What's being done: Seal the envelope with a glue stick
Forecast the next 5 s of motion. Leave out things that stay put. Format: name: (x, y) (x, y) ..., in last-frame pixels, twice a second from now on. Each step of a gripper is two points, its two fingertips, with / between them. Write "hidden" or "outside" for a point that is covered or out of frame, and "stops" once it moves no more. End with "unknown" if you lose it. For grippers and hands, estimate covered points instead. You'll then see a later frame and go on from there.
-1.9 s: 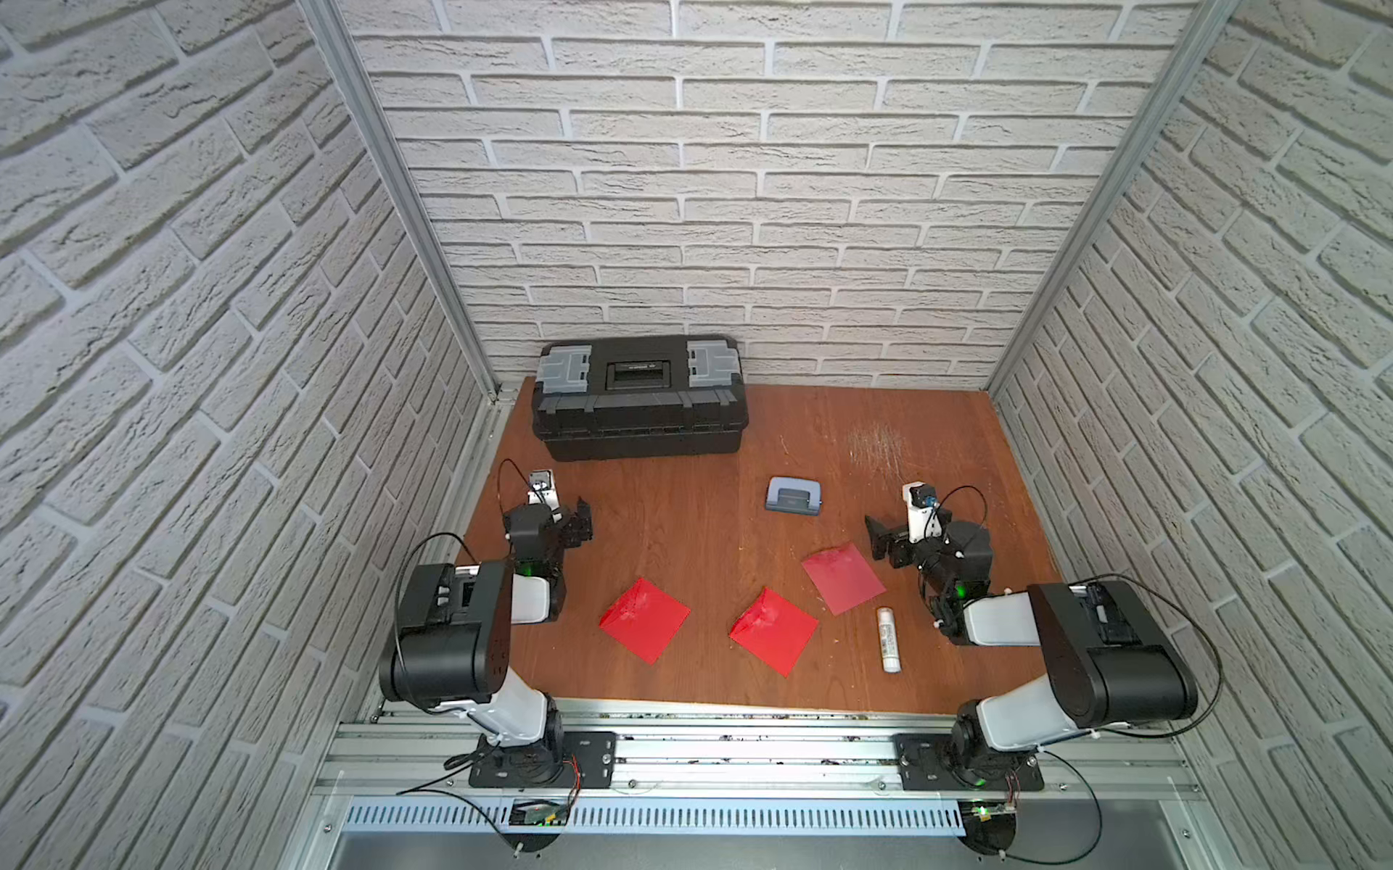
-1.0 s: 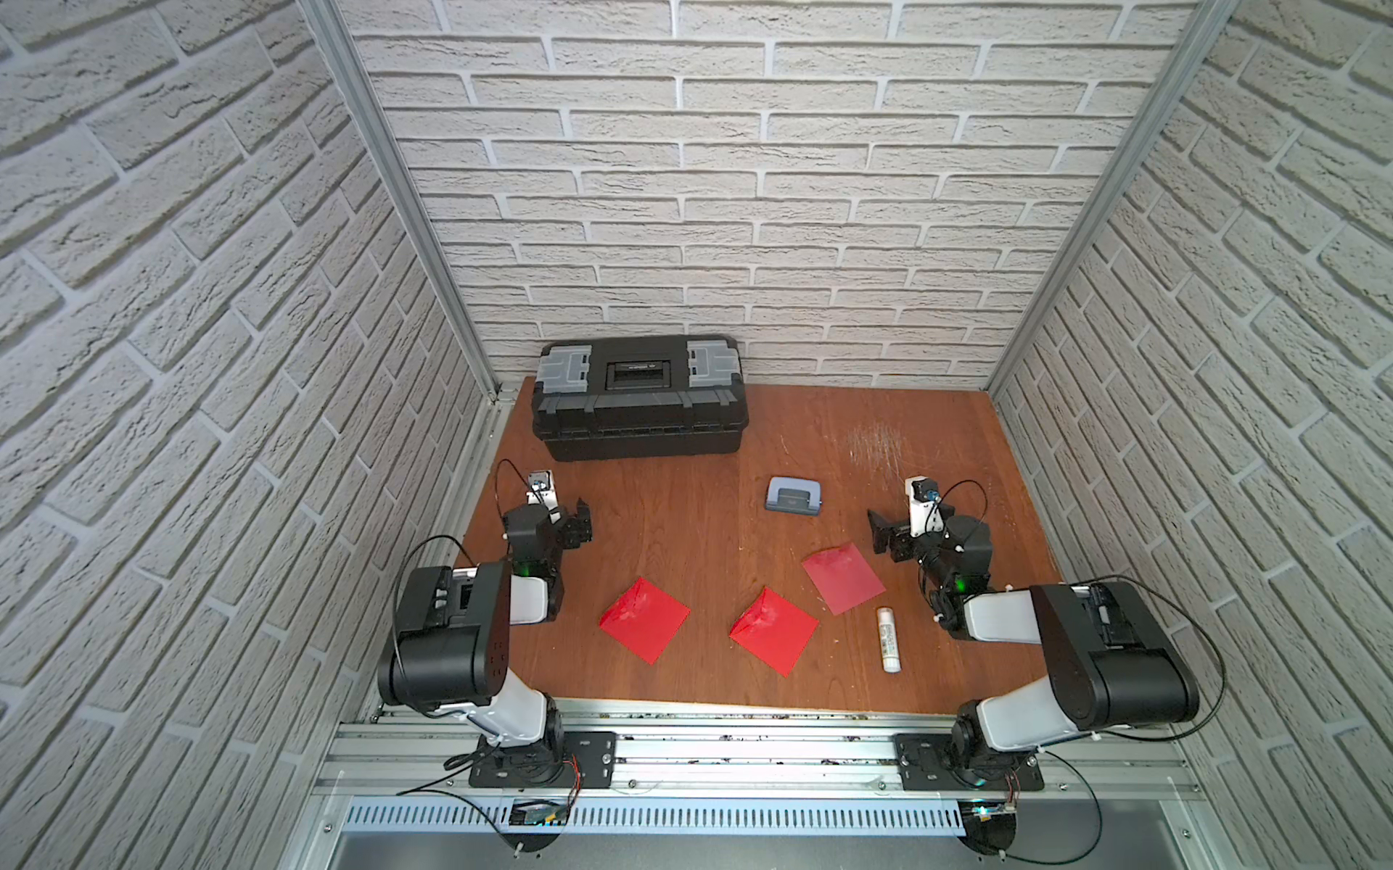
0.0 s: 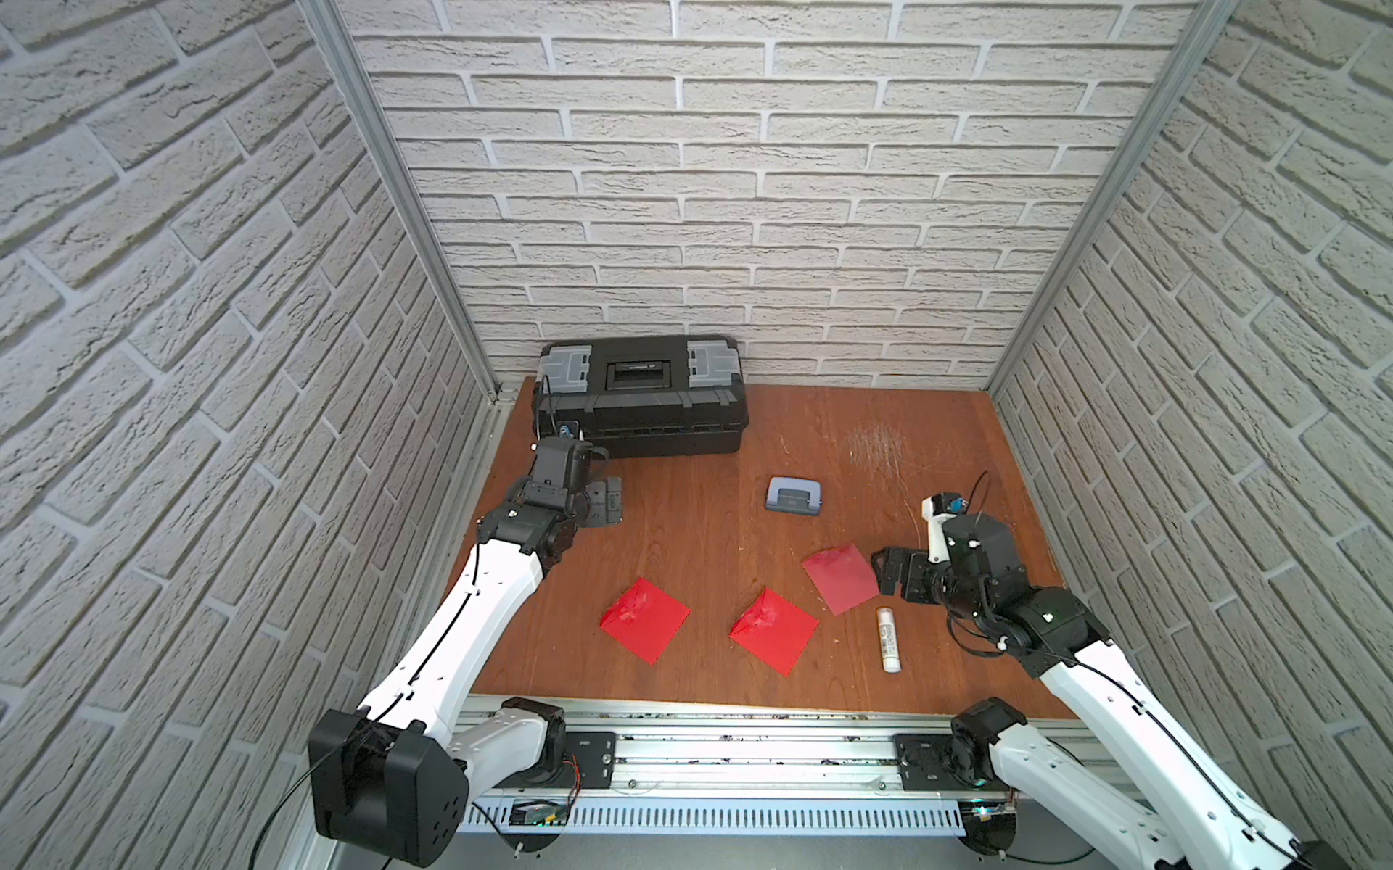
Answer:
white glue stick: (888, 639) (888, 639) (888, 639) (888, 639) (879, 615) (835, 587) (806, 588) stops
clear glue stick cap: (884, 616) hidden hidden hidden (871, 587) (823, 567) (788, 571) (780, 583) stops
robot's left gripper: (552, 493)/(608, 491) (553, 503)/(608, 504) (553, 504)/(609, 505) (565, 509)/(620, 513) (600, 507)/(653, 521) (685, 504)/(725, 538) (762, 535)/(782, 580) (779, 573)/(786, 595) (780, 583)/(784, 597) (778, 582)/(782, 600) (777, 575)/(781, 588)
robot's right gripper: (873, 555)/(925, 564) (878, 616)/(917, 628) (871, 643)/(893, 650) (867, 650)/(885, 655) (865, 637)/(877, 640) (823, 592)/(831, 585) (804, 609)/(806, 595) (799, 621)/(799, 606) (797, 622)/(797, 607) (795, 624)/(794, 609) (800, 611)/(801, 596)

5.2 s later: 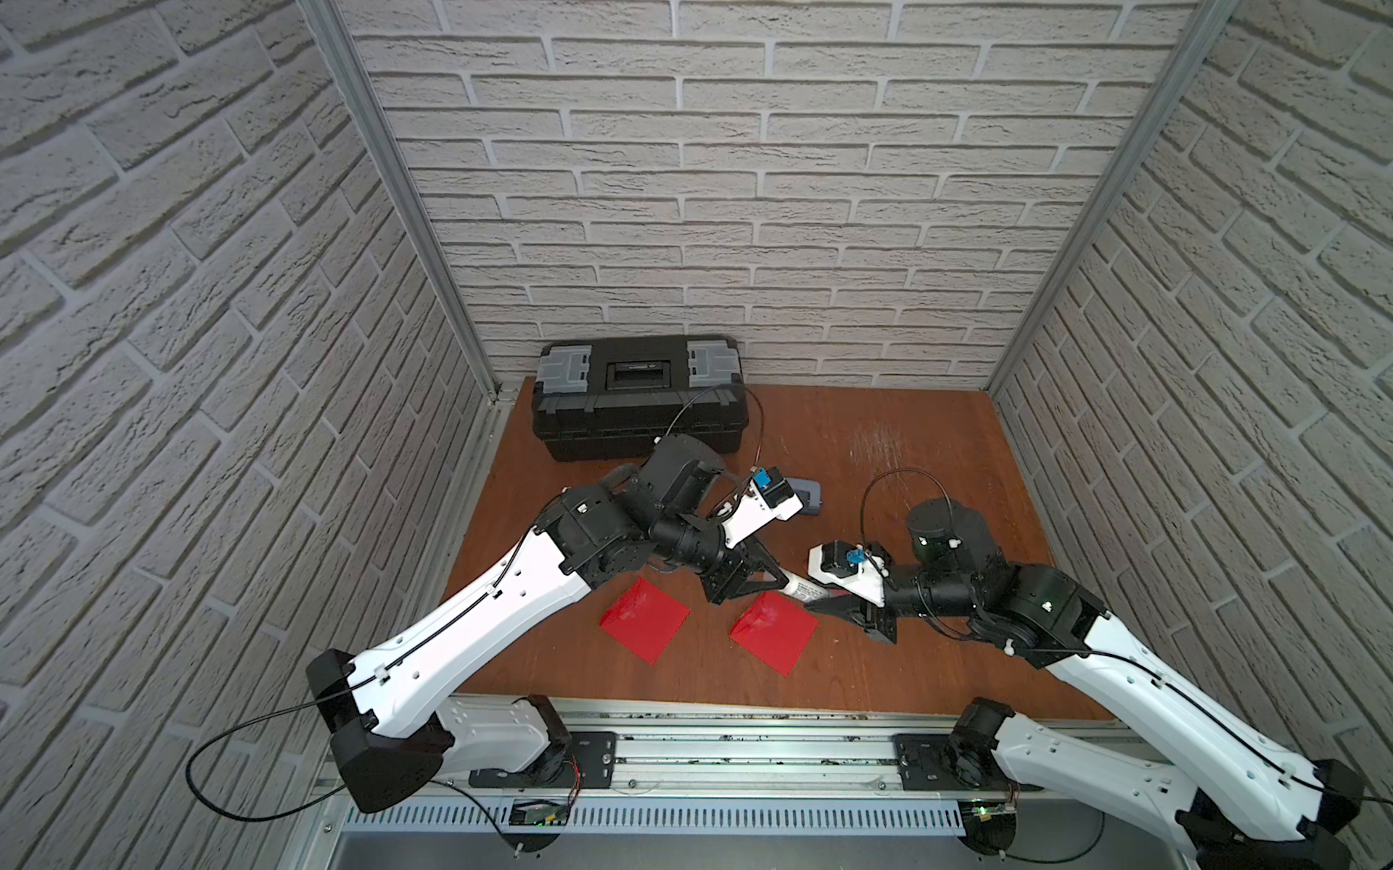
white glue stick: (805, 589) (812, 589) (818, 592) (816, 594) (818, 589) (815, 555) (812, 520) (810, 487) (814, 487) (806, 488) (797, 489)
clear glue stick cap: (784, 579) hidden hidden (644, 550) stops
robot's left gripper: (776, 568)/(782, 579) (730, 541)/(739, 548) (649, 536)/(659, 540) (640, 543)/(650, 546) (635, 541)/(660, 548) (664, 465)/(695, 470) (755, 460)/(777, 488) (789, 469)/(800, 499) (791, 469)/(802, 501) (795, 476)/(803, 510) (803, 479)/(811, 509)
robot's right gripper: (806, 604)/(808, 588) (818, 606)/(820, 590) (819, 608)/(821, 593) (817, 611)/(820, 596) (817, 609)/(820, 594) (806, 555)/(812, 542) (799, 513)/(804, 500) (803, 513)/(807, 498) (808, 513)/(813, 498) (817, 504)/(822, 490) (792, 514)/(796, 500)

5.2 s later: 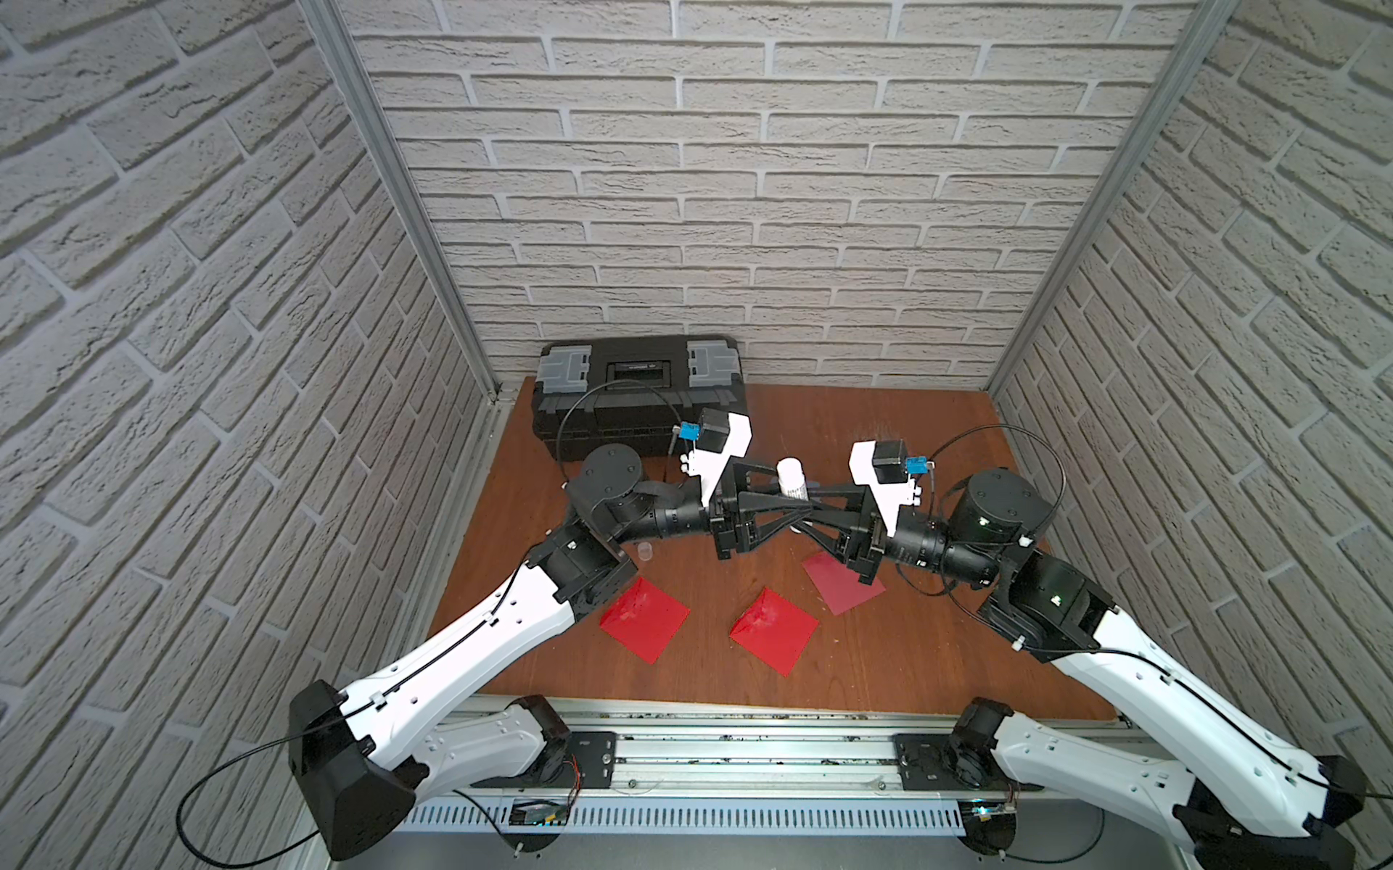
white glue stick: (794, 489) (791, 472) (786, 454) (775, 428) (764, 403) (760, 396) (760, 396) (760, 396) (764, 397) (784, 422) (798, 427)
robot's left gripper: (804, 481)/(810, 506) (808, 484)/(811, 499) (786, 424)/(794, 432) (764, 384)/(770, 387) (762, 381)/(768, 383) (761, 381)/(767, 383) (759, 381)/(765, 383) (759, 381)/(765, 383) (760, 381)/(765, 384) (803, 395)/(804, 410) (808, 417)/(806, 436)
robot's right gripper: (789, 518)/(793, 503) (791, 520)/(795, 505) (806, 490)/(826, 451) (782, 444)/(805, 409) (776, 433)/(794, 404) (775, 432)/(795, 404) (776, 432)/(794, 405) (776, 432)/(794, 405) (779, 428)/(788, 413) (820, 458)/(820, 444) (840, 478)/(833, 466)

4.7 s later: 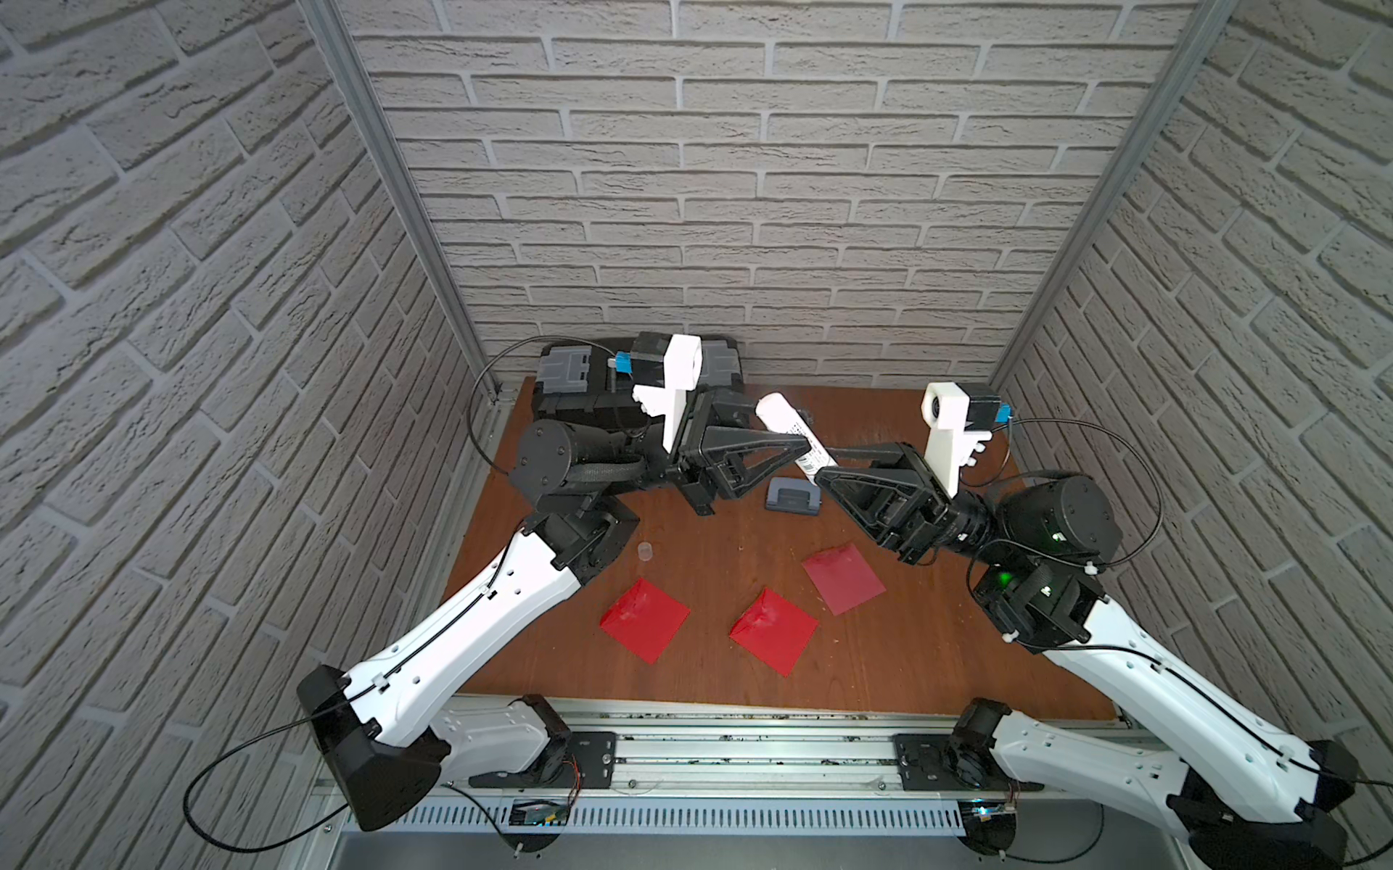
white glue stick: (797, 437) (799, 420) (762, 378) (758, 377) (756, 379) (755, 381) (753, 378) (747, 373) stops
robot's left gripper: (807, 418)/(805, 437) (801, 401)/(803, 415) (762, 365)/(766, 372) (758, 363)/(762, 369) (753, 365)/(758, 370) (754, 366)/(758, 371) (753, 366)/(757, 370) (768, 366)/(775, 373) (752, 363)/(764, 372) stops
robot's right gripper: (828, 482)/(822, 468) (855, 459)/(851, 442) (815, 463)/(837, 413) (783, 443)/(807, 395) (790, 438)/(811, 401) (776, 425)/(798, 386) (777, 410)/(786, 392) (769, 400)/(779, 384) (765, 402)/(776, 387) (764, 403)/(775, 388) (759, 422)/(782, 388)

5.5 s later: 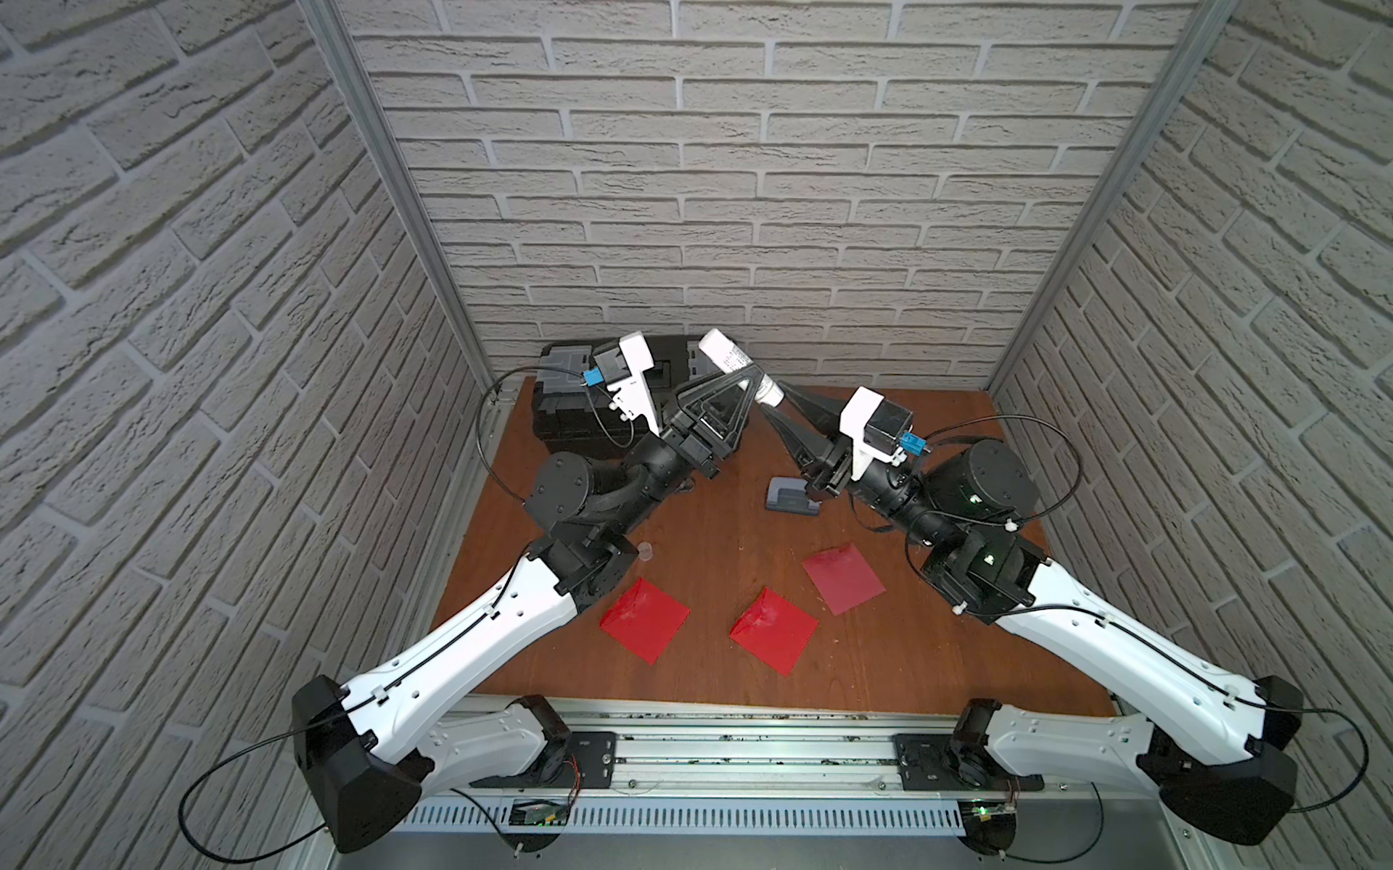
white glue stick: (740, 368) (747, 370) (753, 372) (760, 374) (754, 369) (749, 365) (749, 365) (751, 366) (762, 369) (784, 401) (782, 399)
robot's left gripper: (754, 364)/(758, 368) (787, 377)/(789, 389) (793, 384)/(794, 397) (775, 367)/(778, 378) (766, 357)/(769, 366) (763, 359)/(767, 367) (764, 360)/(768, 368) (764, 360)/(768, 368) (772, 363)/(775, 372) (803, 402)/(802, 420) (800, 391)/(801, 405)
robot's right gripper: (769, 410)/(781, 394) (811, 432)/(812, 420) (833, 449)/(823, 438) (813, 457)/(828, 416) (774, 434)/(793, 398) (797, 436)/(821, 396) (775, 418)/(797, 383) (775, 414)/(795, 383) (781, 409)/(790, 392) (814, 459)/(804, 450) (852, 463)/(847, 430)

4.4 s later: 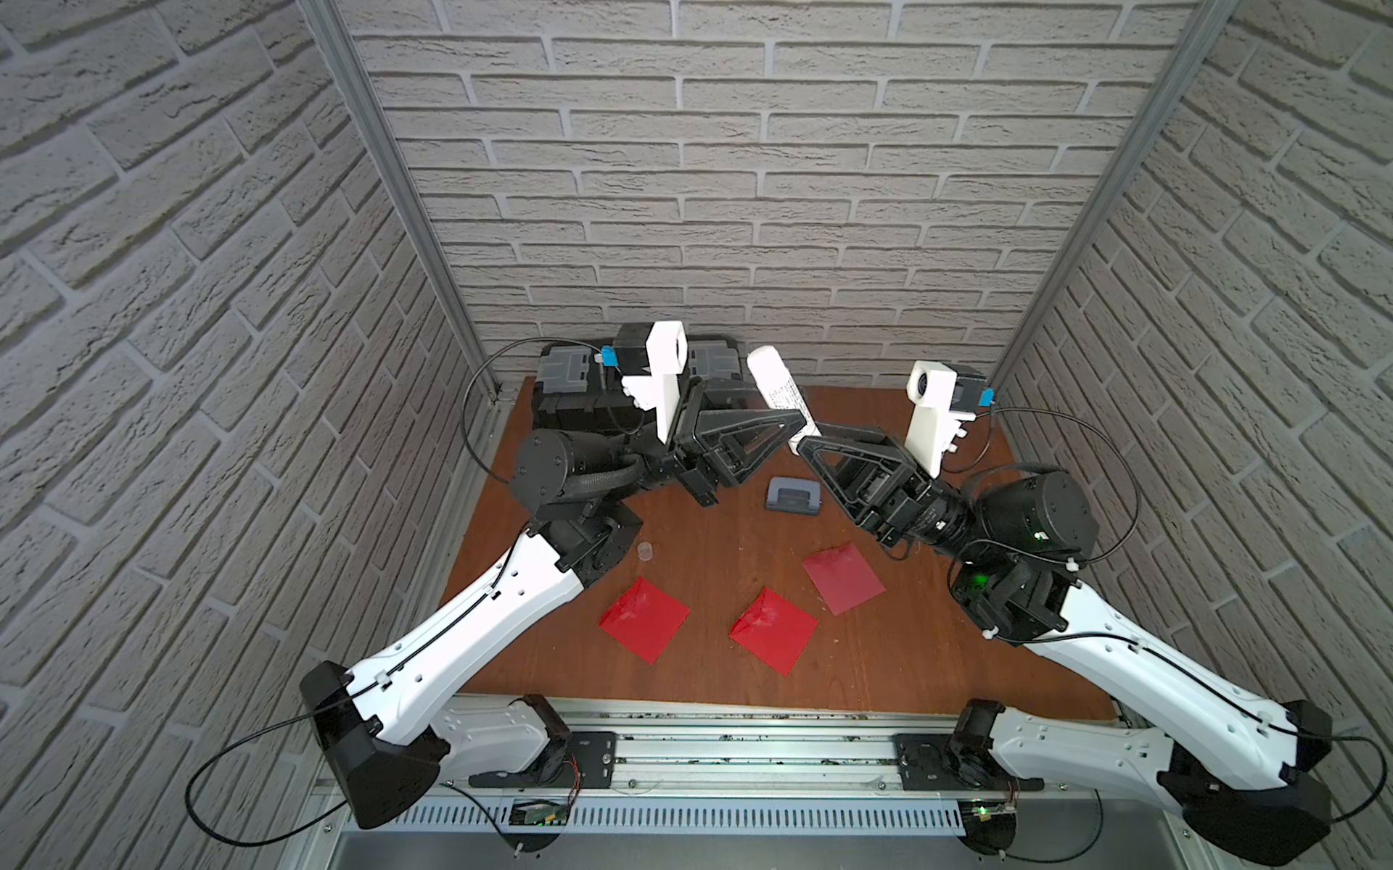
white glue stick: (784, 400) (784, 402) (773, 384) (765, 381) (762, 378) (786, 396) (771, 381) (753, 375) (742, 372) stops
robot's left gripper: (802, 398)/(801, 415) (802, 396)/(802, 413) (789, 379)/(793, 388) (779, 376)/(782, 385) (778, 376)/(781, 384) (799, 391)/(800, 403) (779, 373)/(781, 382) (760, 370)/(762, 370) (752, 370)/(754, 368) stops
robot's right gripper: (811, 452)/(804, 441) (842, 466)/(831, 441) (790, 462)/(810, 422) (789, 443)/(812, 409) (787, 422)/(799, 407) (815, 446)/(818, 434) (852, 455)/(858, 423) (781, 444)/(811, 400) (752, 424)/(781, 385) (739, 401)/(760, 374) (740, 392)/(758, 370)

